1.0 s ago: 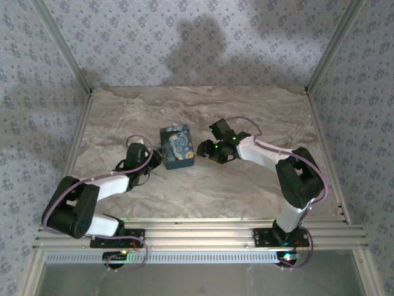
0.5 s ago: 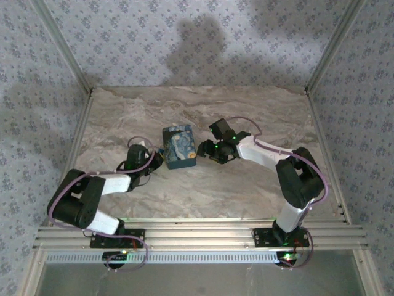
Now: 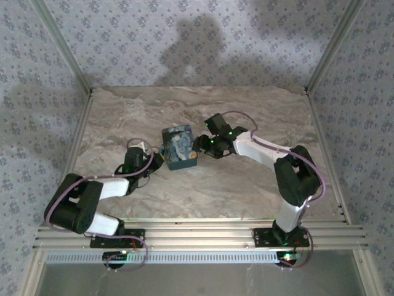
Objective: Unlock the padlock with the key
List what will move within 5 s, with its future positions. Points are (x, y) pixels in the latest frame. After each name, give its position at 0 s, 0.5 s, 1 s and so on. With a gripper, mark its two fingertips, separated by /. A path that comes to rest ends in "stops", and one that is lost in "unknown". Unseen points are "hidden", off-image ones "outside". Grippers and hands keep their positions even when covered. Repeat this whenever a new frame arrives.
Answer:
small blue padlock: (162, 151) (158, 150) (153, 149) (162, 146) (192, 141) (215, 136) hidden hidden (230, 146) stops
robot's left gripper: (162, 157)/(162, 157) (164, 158)/(164, 158) (160, 159)/(160, 159) (150, 148)/(151, 148) (182, 142)/(182, 142) (219, 142)/(220, 142) (223, 145)/(228, 144) (216, 135)/(230, 137) (162, 101)/(184, 106) (118, 139)/(139, 139) (107, 143)/(128, 140)
robot's right gripper: (195, 149)/(206, 153) (190, 148)/(200, 151) (190, 148)/(200, 150) (203, 139)/(214, 143) (233, 150)/(244, 155) (245, 157)/(256, 163) (248, 162)/(259, 168) (252, 154)/(268, 161) (269, 141)/(293, 146) (273, 145)/(295, 150) (267, 142)/(288, 145)

